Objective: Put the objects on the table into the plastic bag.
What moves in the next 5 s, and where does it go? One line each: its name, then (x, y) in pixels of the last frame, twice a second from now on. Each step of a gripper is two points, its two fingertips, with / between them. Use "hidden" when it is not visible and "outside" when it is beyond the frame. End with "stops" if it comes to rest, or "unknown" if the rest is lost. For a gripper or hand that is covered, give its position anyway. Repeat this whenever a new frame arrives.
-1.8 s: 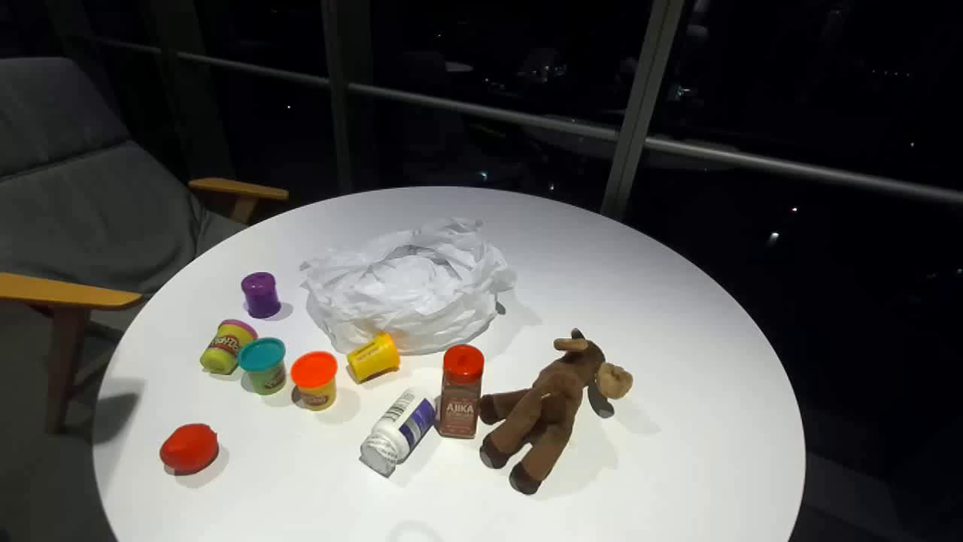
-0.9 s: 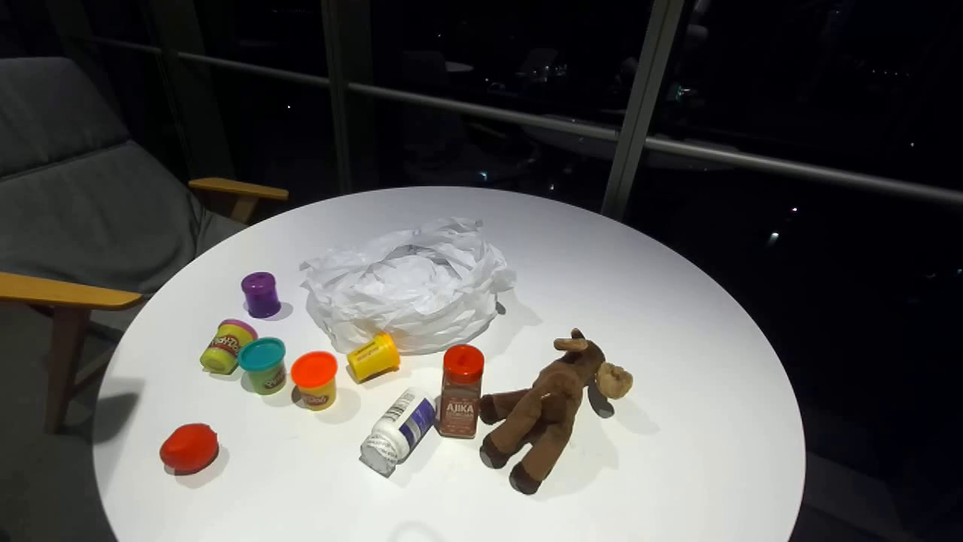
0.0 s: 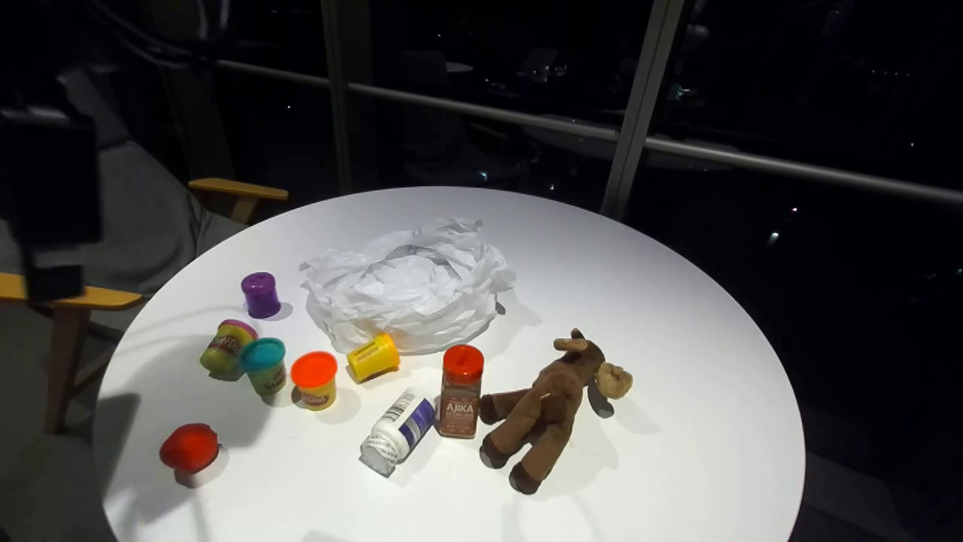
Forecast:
spice jar with red cap: (460, 391) (460, 391) (460, 391) (460, 391) (462, 354) (464, 284) (466, 214) (413, 194) (404, 226) (419, 253) (430, 254)
gripper: (56, 293)/(21, 220) (305, 364)/(274, 302) (408, 382)/(382, 326) (456, 390)/(433, 333) (475, 389)/(459, 348) (475, 374)/(464, 345) (489, 213)/(473, 194) (417, 167)/(403, 153) (413, 213)/(400, 201) (426, 237)/(412, 227) (438, 240)/(423, 231)

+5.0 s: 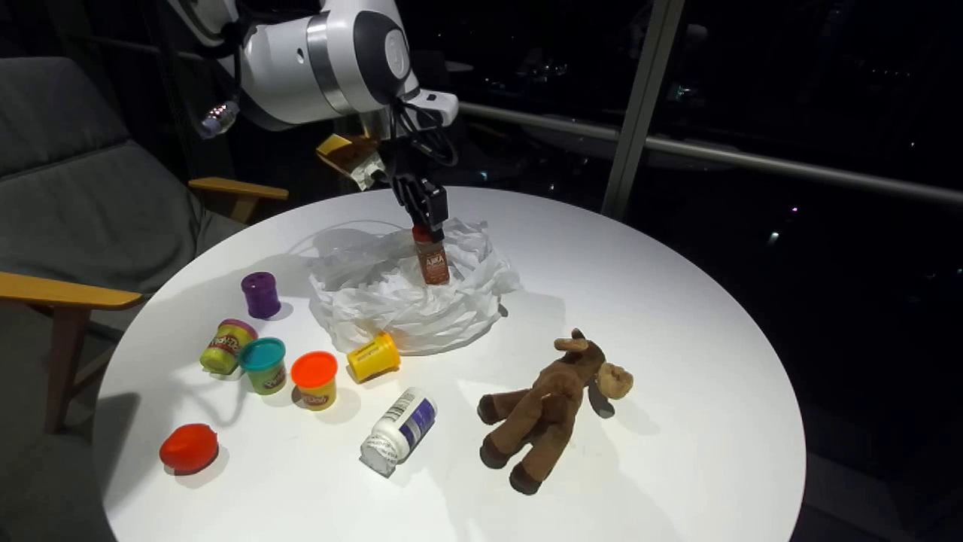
purple tub: (260, 295) (260, 295) (260, 295) (260, 295) (260, 295) (260, 295) (260, 295) (263, 294) (286, 225) (326, 232) (368, 251)
gripper: (438, 240)/(423, 231) (447, 246)/(431, 236) (451, 214)/(425, 196) (329, 197)/(302, 175) (226, 268)/(203, 241) (242, 297)/(223, 267) (262, 305)/(246, 279) (266, 293)/(255, 278) (286, 227)/(272, 213) (343, 206)/(329, 193) (374, 250)/(360, 237)

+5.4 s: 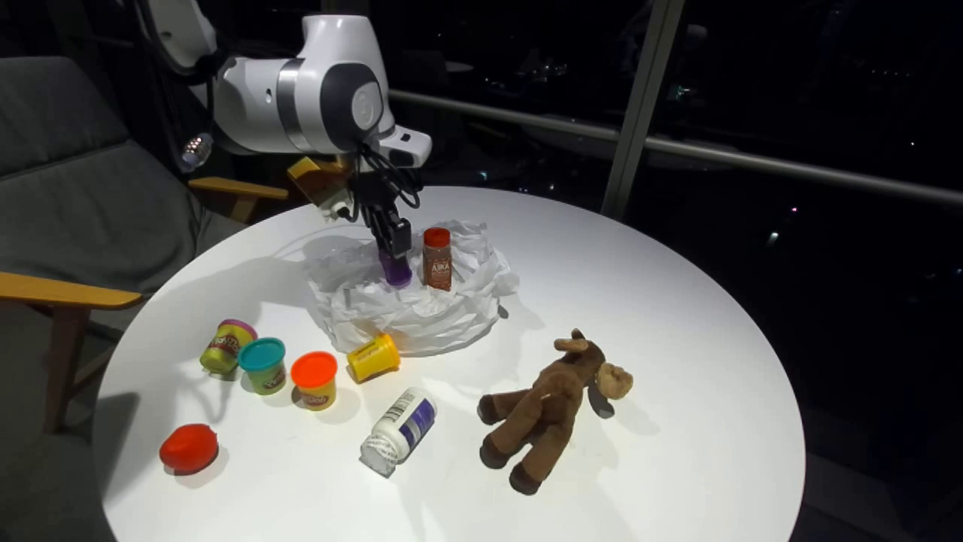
Play-Doh tub with pink lid: (229, 346) (229, 346) (229, 346) (229, 346) (229, 346) (229, 346) (228, 346) (241, 325) (287, 264) (331, 211) (351, 253)
gripper: (399, 265)/(386, 253) (417, 251)/(395, 229) (334, 224)/(299, 201) (217, 325)/(162, 305) (214, 331)/(150, 322) (236, 333)/(171, 330) (245, 336)/(192, 333) (242, 340)/(213, 337) (271, 268)/(245, 261) (347, 208)/(323, 201) (360, 256)/(338, 249)

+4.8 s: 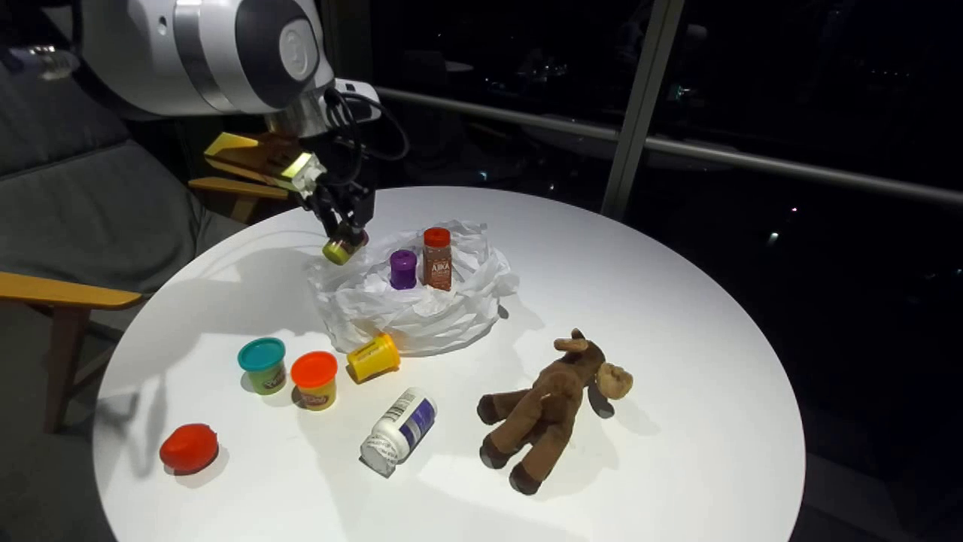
Play-Doh tub with pink lid: (345, 245) (361, 265) (375, 274) stops
Play-Doh tub with teal lid: (263, 364) (263, 364) (263, 364) (263, 364) (263, 364) (263, 364) (263, 364) (263, 364) (263, 364) (266, 361) (275, 322)
gripper: (357, 242)/(335, 235) (372, 265)/(351, 258) (384, 272)/(364, 267) (401, 250)/(362, 240) (345, 246)/(303, 230) (214, 296)/(187, 264) (212, 343)/(201, 303) (239, 363)/(232, 319) (254, 376)/(247, 331) (262, 371)/(257, 343) (272, 336)/(267, 312)

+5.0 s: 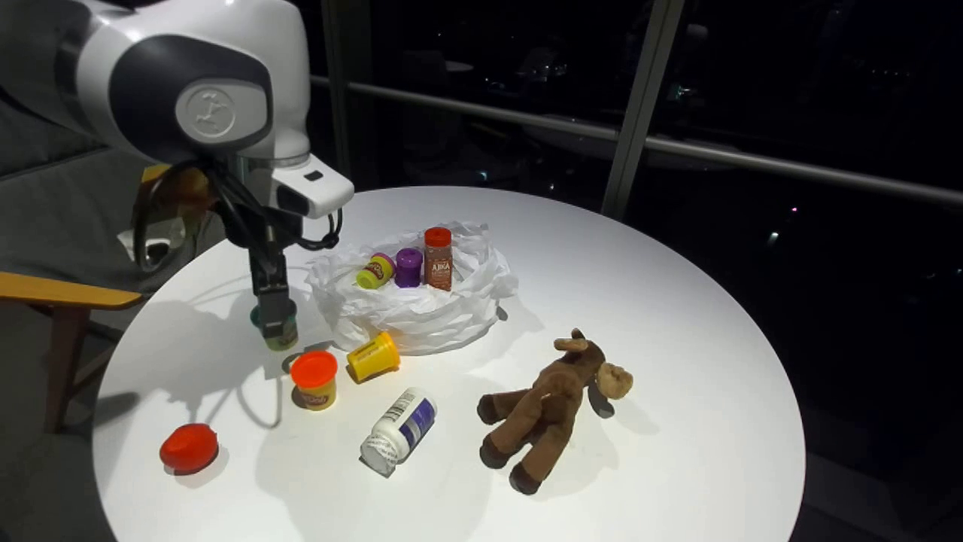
Play-Doh tub with teal lid: (275, 322) (332, 219) (360, 257) (383, 283) stops
Play-Doh tub with orange lid: (315, 379) (315, 379) (315, 379) (315, 379) (315, 379) (315, 379) (315, 379) (315, 379) (315, 379) (316, 378) (324, 344)
gripper: (272, 336)/(267, 312) (334, 220)/(323, 200) (361, 261)/(349, 242) (387, 289)/(375, 271) (401, 275)/(380, 248) (377, 250)/(352, 218) (302, 337)/(270, 301) (301, 377)/(263, 346) (309, 398)/(273, 362) (317, 393)/(298, 372) (321, 359)/(301, 339)

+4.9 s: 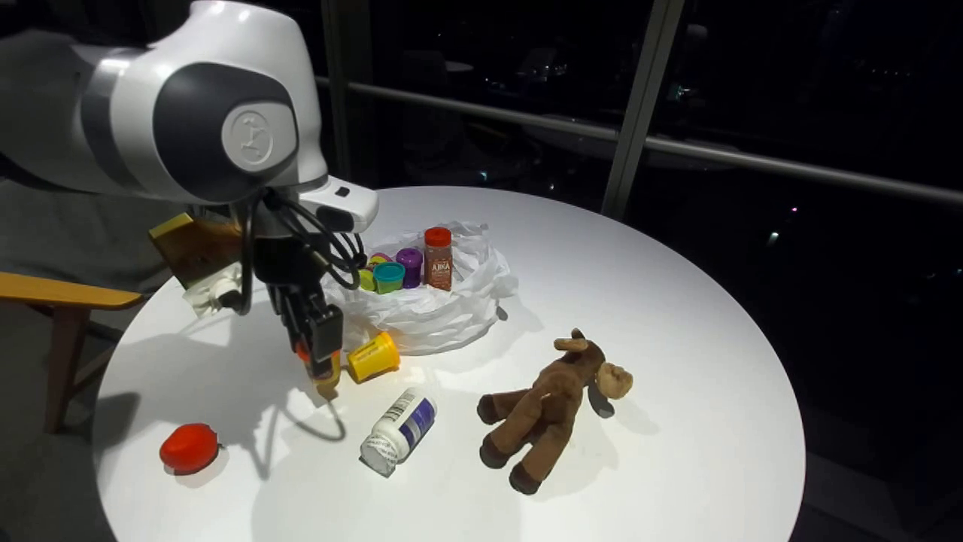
Play-Doh tub with orange lid: (320, 361) (343, 233) (378, 241) (414, 260) (446, 276) (449, 280) stops
gripper: (321, 372)/(301, 352) (345, 238)/(325, 222) (384, 270)/(363, 257) (439, 287)/(418, 275) (461, 290)/(439, 278) (480, 278)/(442, 260) (459, 228)/(421, 206) (316, 280)/(286, 244) (194, 364)/(172, 316) (152, 430)/(131, 375) (151, 476)/(129, 417)

